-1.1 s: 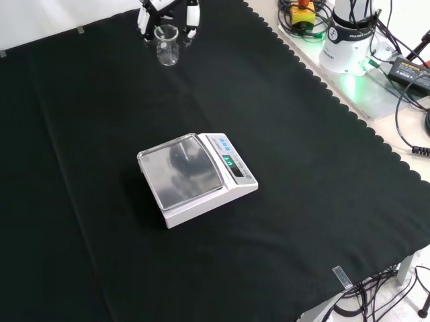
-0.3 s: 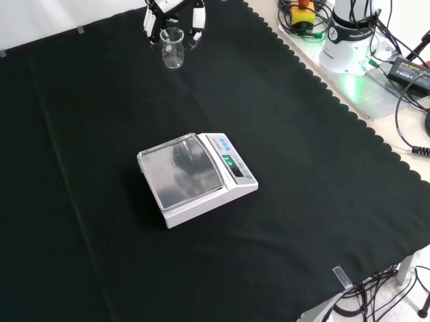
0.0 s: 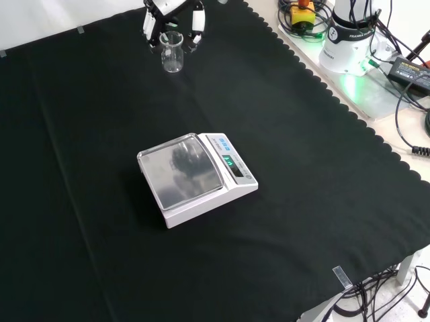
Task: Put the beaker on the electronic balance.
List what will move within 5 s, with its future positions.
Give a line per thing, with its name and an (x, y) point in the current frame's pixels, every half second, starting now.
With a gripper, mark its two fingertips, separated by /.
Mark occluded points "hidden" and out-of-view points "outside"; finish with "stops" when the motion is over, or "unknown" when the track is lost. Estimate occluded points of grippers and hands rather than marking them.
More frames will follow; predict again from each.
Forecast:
clear glass beaker: (172, 52) (169, 64) (164, 91) (170, 112) (176, 134) (181, 151) (182, 154) stops
robot gripper: (155, 53)/(190, 51) (152, 67)/(187, 64) (146, 95)/(183, 89) (153, 117)/(188, 110) (160, 139)/(192, 130) (165, 157)/(196, 147) (166, 159)/(196, 149) (167, 161)/(196, 152) (167, 165)/(196, 157) stops

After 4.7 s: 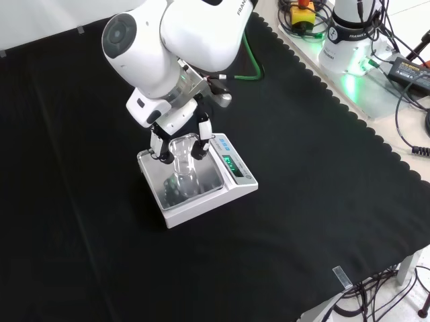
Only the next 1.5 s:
robot gripper: (168, 162)/(198, 157) (165, 162)/(200, 158) (161, 144)/(204, 144) (156, 126)/(208, 130)

